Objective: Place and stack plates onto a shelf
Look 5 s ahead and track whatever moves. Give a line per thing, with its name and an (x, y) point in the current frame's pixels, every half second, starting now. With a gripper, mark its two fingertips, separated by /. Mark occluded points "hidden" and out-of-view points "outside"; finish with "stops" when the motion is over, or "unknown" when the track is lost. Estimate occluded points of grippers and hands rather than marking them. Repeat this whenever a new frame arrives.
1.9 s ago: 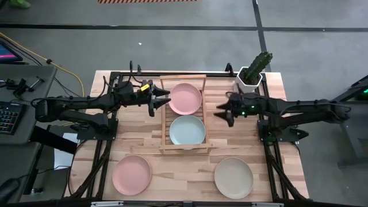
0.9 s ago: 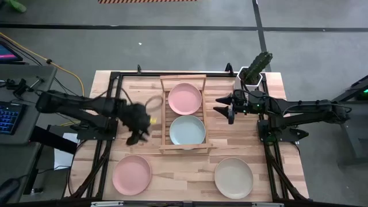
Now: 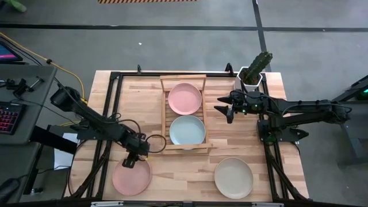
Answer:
pink plate: (132, 175) (132, 175) (128, 184) (142, 164) (179, 113) (187, 100) (186, 97) (185, 97) (185, 96) (189, 96) (189, 97)
robot's left gripper: (141, 154)/(139, 160) (142, 155)/(140, 160) (135, 164)/(135, 164) (136, 155)/(136, 155) (171, 99)/(171, 99) (169, 94)/(169, 94) (170, 98)/(170, 98) (169, 97)/(170, 97) (168, 97)/(171, 96) (173, 94)/(178, 93) (169, 93)/(173, 93)

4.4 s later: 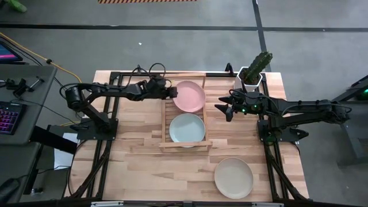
robot's left gripper: (173, 94)/(177, 94) (170, 94)/(174, 94) (170, 84)/(172, 86) (160, 87)/(160, 87) stops
robot's right gripper: (215, 105)/(218, 99) (215, 105)/(218, 99) (212, 106)/(213, 105) (213, 102)/(213, 102) (205, 98)/(205, 98) (208, 98)/(208, 98) (212, 108)/(212, 108) (216, 104)/(216, 104) (226, 135)/(226, 132) (241, 157)/(244, 152) (239, 162)/(241, 157)

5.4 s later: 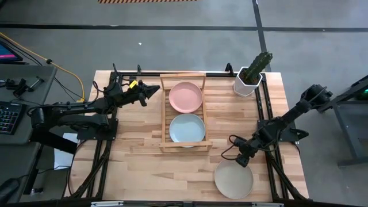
beige plate: (234, 178) (239, 186) (227, 166) (204, 129) (190, 110) (188, 119) (187, 127) stops
robot's left gripper: (160, 86)/(160, 86) (160, 87)/(160, 87) (160, 87)/(160, 87) (159, 85)/(159, 85) (158, 73)/(158, 73) (158, 70)/(158, 70) (159, 71)/(159, 71) (159, 71)/(159, 71) (161, 77)/(161, 77) (162, 97)/(162, 97) (150, 101)/(150, 101)
robot's right gripper: (238, 163)/(241, 159) (244, 167)/(244, 167) (240, 164)/(240, 164) (209, 108)/(209, 108) (206, 107)/(206, 107) (204, 119)/(204, 119) (200, 124)/(201, 124) (200, 120)/(205, 118) (221, 118)/(223, 115) (224, 110)/(225, 110) (224, 108)/(224, 108)

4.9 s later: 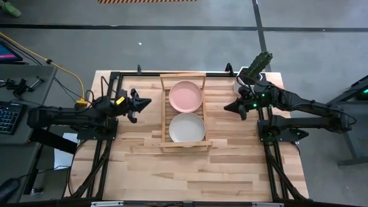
robot's left gripper: (152, 100)/(152, 100) (148, 108)/(148, 108) (148, 109)/(148, 109) (148, 109)/(148, 109) (148, 108)/(148, 108) (148, 108)/(148, 108) (148, 108)/(148, 109) (148, 109)/(148, 109) (145, 110)/(145, 110) (145, 116)/(145, 116) (145, 116)/(145, 116)
robot's right gripper: (224, 109)/(224, 109) (227, 107)/(227, 107) (236, 109)/(236, 109) (239, 120)/(239, 120) (235, 124)/(235, 124) (232, 125)/(232, 125) stops

